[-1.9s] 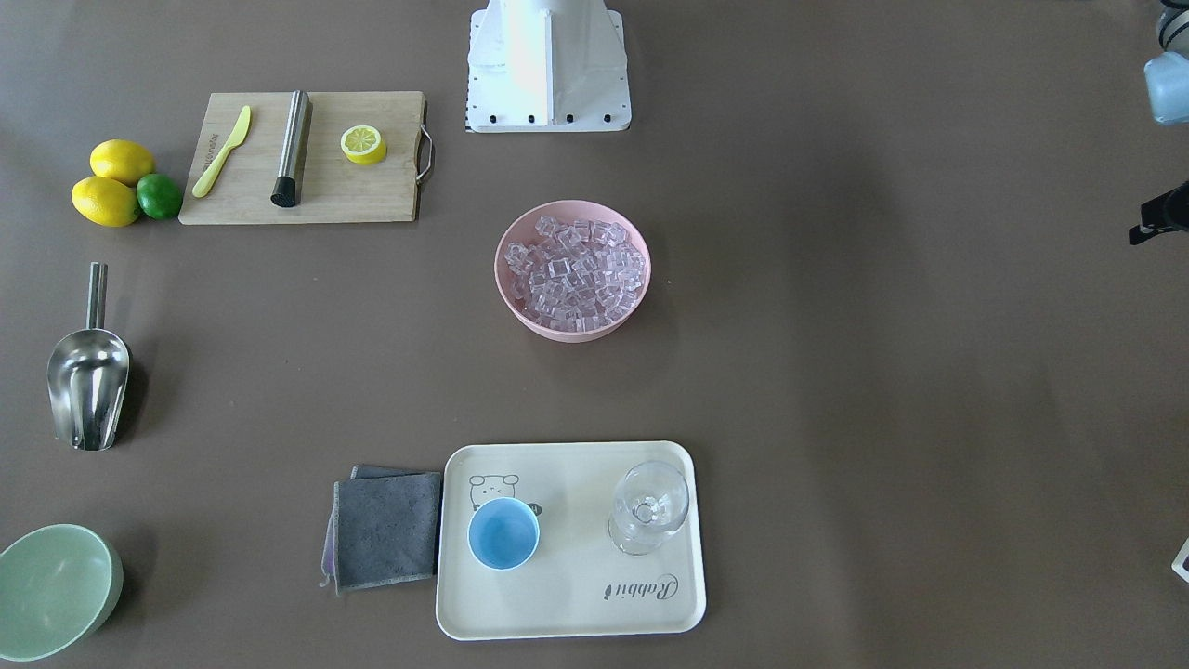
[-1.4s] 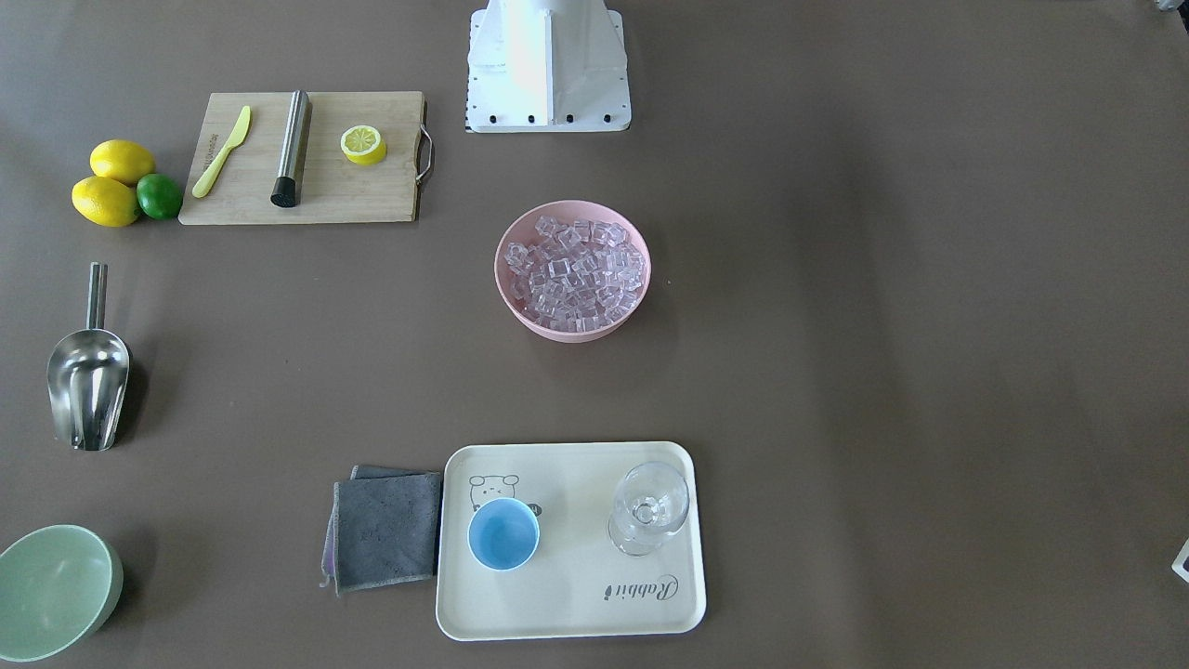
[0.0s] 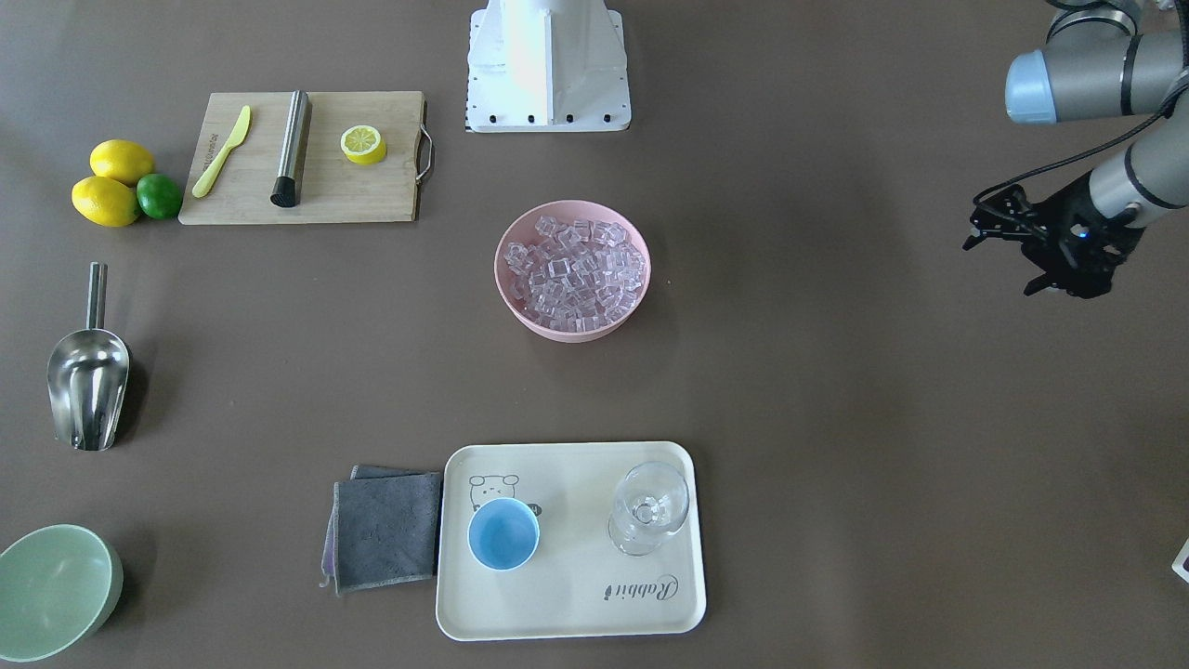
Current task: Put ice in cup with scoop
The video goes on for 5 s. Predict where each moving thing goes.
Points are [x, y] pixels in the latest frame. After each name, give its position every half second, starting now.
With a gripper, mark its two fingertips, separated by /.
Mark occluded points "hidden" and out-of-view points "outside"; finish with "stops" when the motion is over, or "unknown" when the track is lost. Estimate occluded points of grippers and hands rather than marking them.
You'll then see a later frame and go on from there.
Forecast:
metal scoop: [89, 372] [89, 372] [89, 372] [89, 372] [89, 372] [89, 372] [87, 372] [79, 373] [89, 356] [103, 330] [114, 301]
robot's left gripper: [1005, 287]/[951, 246] [908, 292]/[869, 240] [836, 298]/[811, 241] [764, 299]/[750, 244] [716, 297]/[706, 245] [695, 294]/[687, 243] [679, 305]/[671, 253] [670, 319]/[661, 268] [658, 329]/[649, 278] stops
robot's right gripper: outside outside [19, 252]/outside [73, 274]/[2, 274] [115, 284]/[44, 284] [125, 296]/[62, 297] [119, 300]/[81, 301] [115, 301]/[100, 302] [122, 280]/[107, 281] [117, 235]/[99, 239] [95, 225]/[76, 233]

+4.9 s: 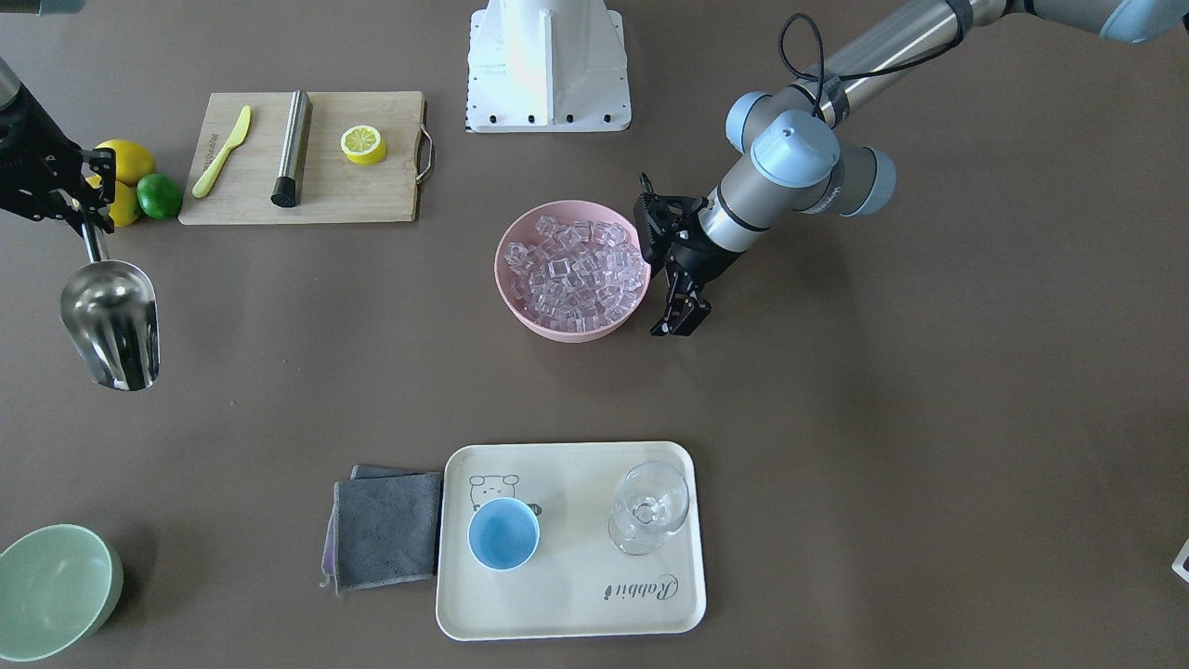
metal scoop: [108, 308] [131, 278] [206, 257] [310, 240] [401, 226] [441, 225] [479, 223] [483, 232] [487, 240] [498, 247] [512, 253]
robot's right gripper: [102, 225]/[83, 232] [82, 204]/[63, 214] [98, 176]/[79, 188] [203, 166]/[190, 179] [348, 168]/[339, 182] [414, 161]/[408, 175] [404, 165]/[400, 180] [413, 176]/[410, 190] [434, 190]/[432, 205] [449, 201]/[448, 215] [467, 204]/[466, 218]

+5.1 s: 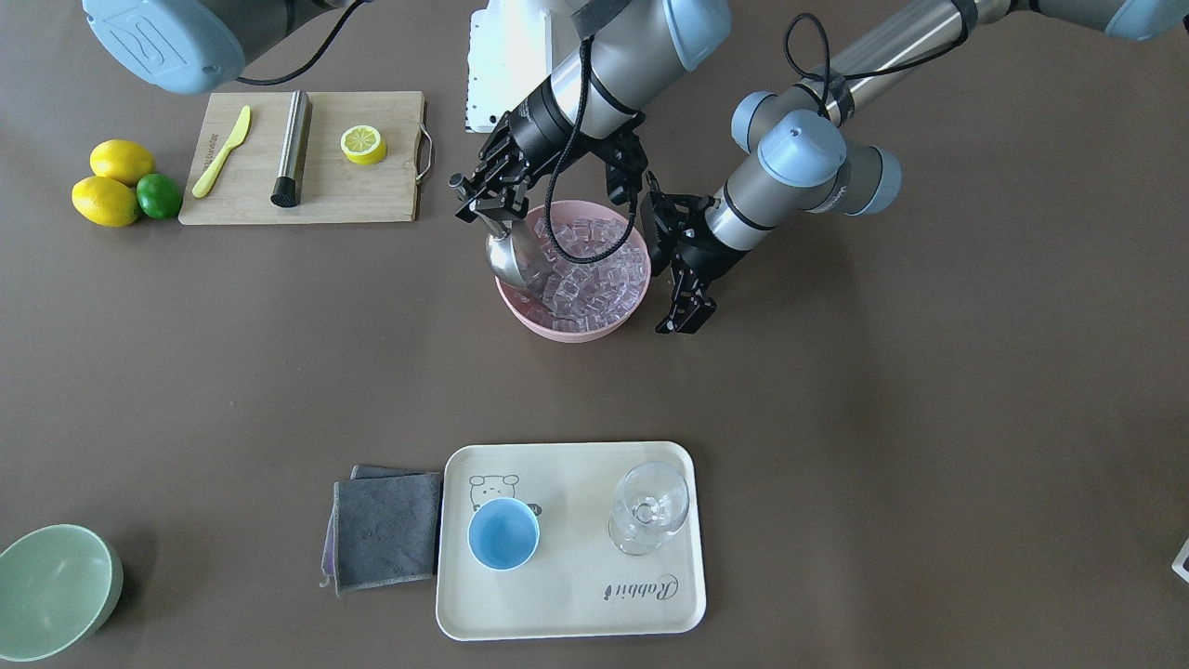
clear ice cube: [615, 238] [618, 238] [622, 239] [626, 240] [628, 241] [630, 242] [632, 244] [633, 245] [671, 253] [710, 262] [739, 268]
clear ice cube: [630, 271] [631, 271] [634, 271] [637, 271] [635, 269] [633, 267] [631, 266] [628, 264] [637, 269] [645, 273] [654, 284]
small heap of clear ice cubes: [567, 284] [571, 283] [575, 283] [580, 284] [582, 284] [583, 284] [580, 282] [578, 281] [582, 281] stops
robot's right gripper: [465, 205]/[465, 219] [441, 209]/[440, 222] [451, 219]/[450, 232] [446, 231]/[445, 243] [442, 246]/[440, 258] [443, 243]/[441, 255] [445, 241]/[443, 253] [436, 252]/[433, 264] [441, 260]/[437, 272] [451, 258]/[447, 271] [456, 254]/[452, 267]

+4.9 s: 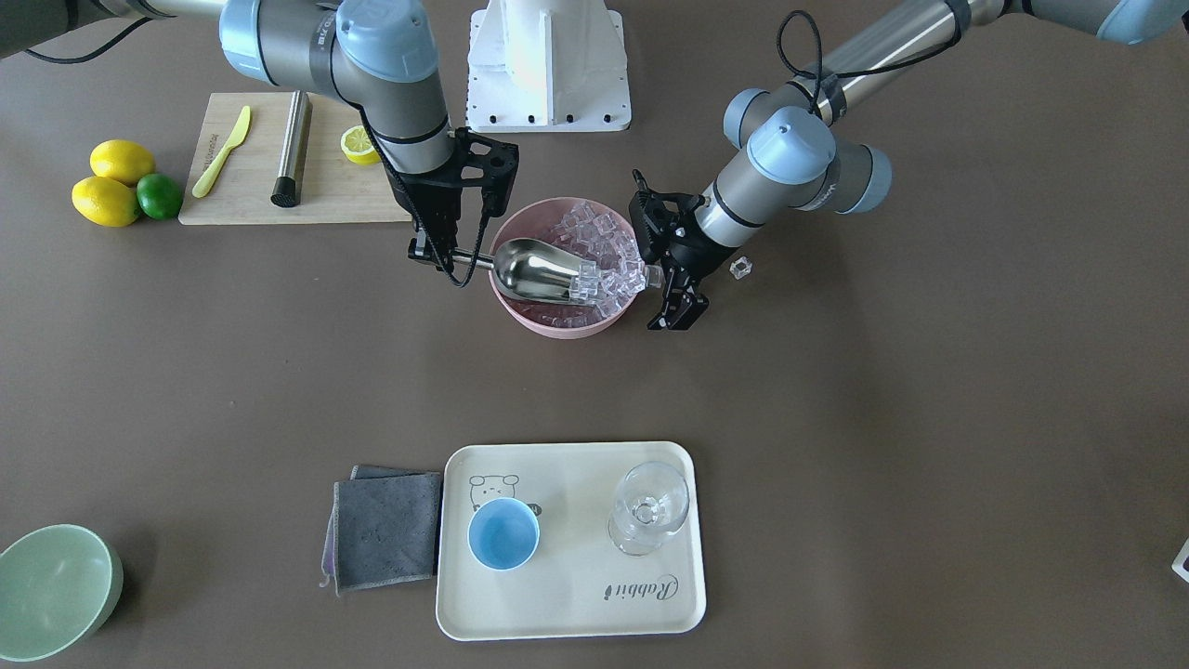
metal scoop: [531, 271] [534, 271] [537, 271] [495, 294] [417, 334] [398, 379] [407, 426] [416, 472] [421, 471] stops
clear ice cube: [652, 277] [660, 304] [667, 330] [671, 342] stops
small heap of clear ice cubes: [591, 282] [590, 282] [589, 282] [545, 311] [468, 362] [446, 411] [452, 459] [459, 508] [464, 507] [468, 504] [474, 504]
robot's left gripper: [649, 324]/[637, 272] [648, 325]/[635, 272] [647, 325]/[634, 272] [649, 323]/[637, 270] [663, 318]/[651, 265] [684, 300]/[670, 244] [728, 283]/[706, 226] [802, 285]/[767, 230] [930, 271]/[880, 220] [1161, 257]/[1094, 227] outside
robot's right gripper: [455, 252]/[452, 265] [460, 256]/[455, 270] [457, 255]/[451, 269] [425, 261]/[418, 276] [338, 289]/[326, 304] [303, 324]/[288, 337] [324, 371]/[308, 384] [351, 393]/[336, 407] stops

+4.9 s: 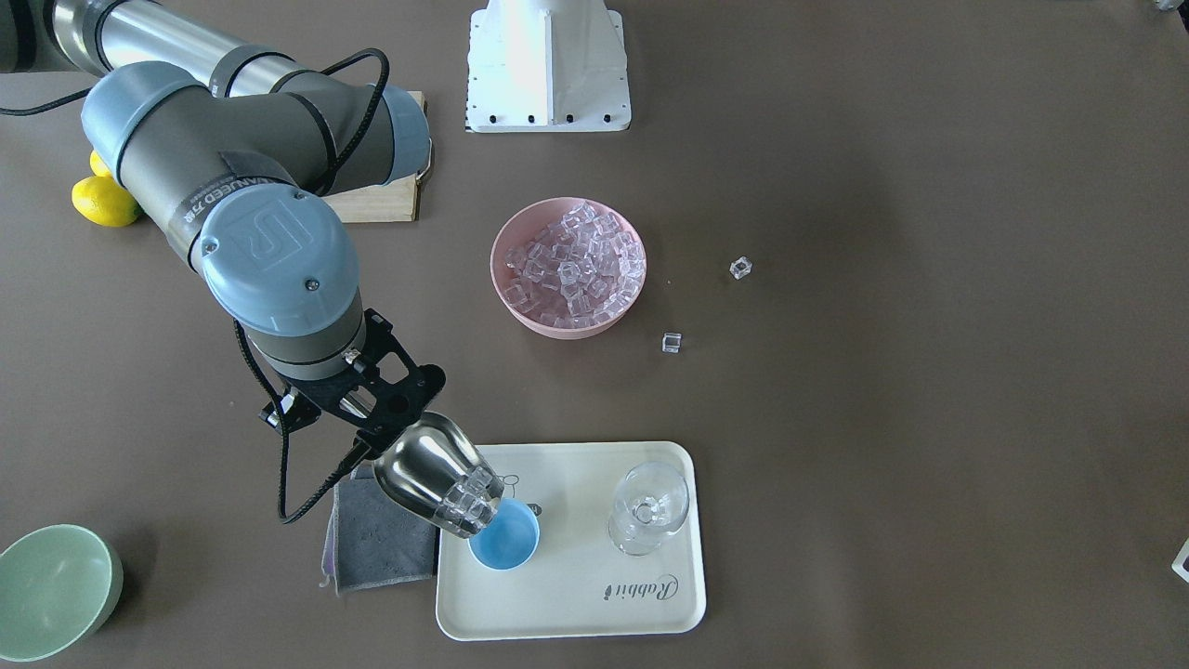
metal scoop: [429, 466] [427, 466] [414, 464] [307, 437] [199, 410] [78, 380] [19, 365] [4, 360] stops
small heap of clear ice cubes: [472, 502] [482, 511] [491, 519] [499, 529] [507, 538] stops
robot's left gripper: outside/[1184, 223] outside outside outside outside outside outside stops
robot's right gripper: [351, 387]/[337, 402] [348, 389]/[334, 405] [339, 383]/[325, 398] [335, 377]/[321, 393] [207, 323]/[186, 335] [82, 275]/[61, 277] [18, 270]/outside [5, 281]/outside [3, 291]/outside stops

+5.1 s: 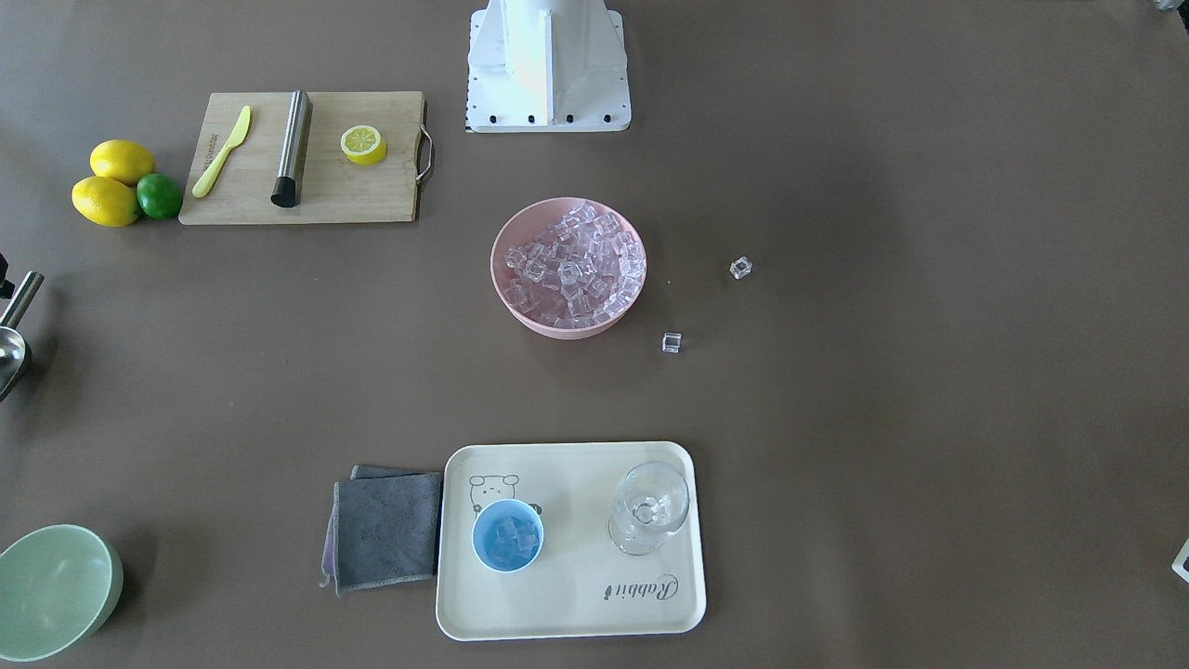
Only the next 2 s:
robot's right gripper: [12, 294]/outside [32, 284]/outside outside outside outside

